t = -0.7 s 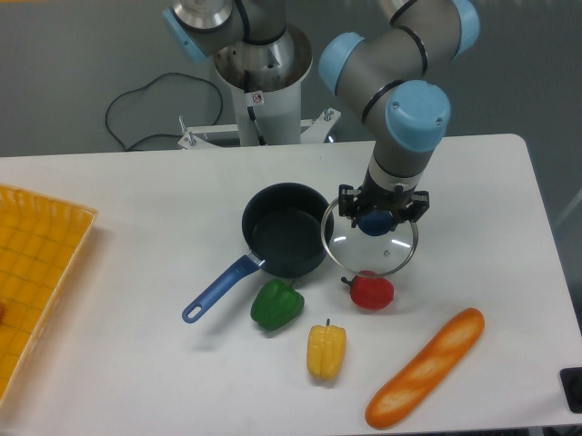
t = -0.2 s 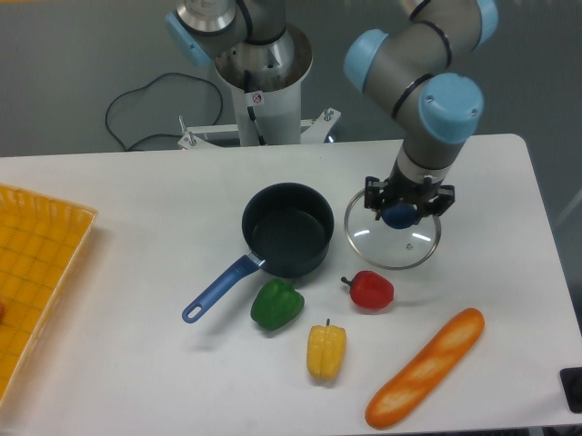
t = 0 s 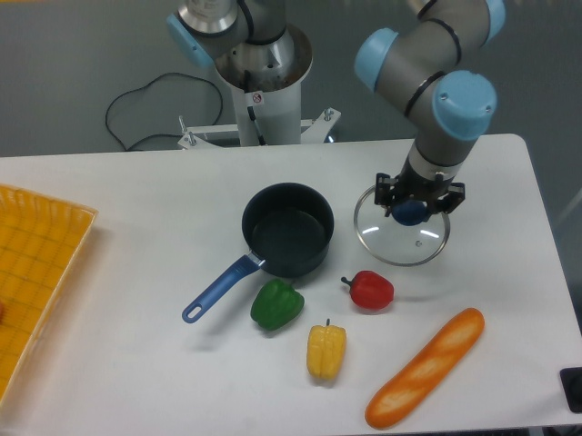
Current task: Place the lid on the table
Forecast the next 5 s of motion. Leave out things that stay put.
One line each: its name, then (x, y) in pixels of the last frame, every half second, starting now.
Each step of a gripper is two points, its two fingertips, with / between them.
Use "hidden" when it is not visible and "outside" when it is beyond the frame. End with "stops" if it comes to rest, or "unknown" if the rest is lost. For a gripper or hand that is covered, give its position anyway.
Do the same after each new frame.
glass lid with blue knob: (402, 224) (420, 229) (437, 233) (447, 239) (456, 245) stops
gripper: (416, 217)/(392, 214) (439, 215)/(415, 211) (450, 226)/(427, 222) (470, 233)/(447, 229) (471, 237)/(448, 234) (474, 243)/(451, 239) (474, 242)/(451, 239) (474, 242)/(451, 239) (477, 243)/(447, 238) (481, 243)/(444, 237) (487, 241)/(440, 234)

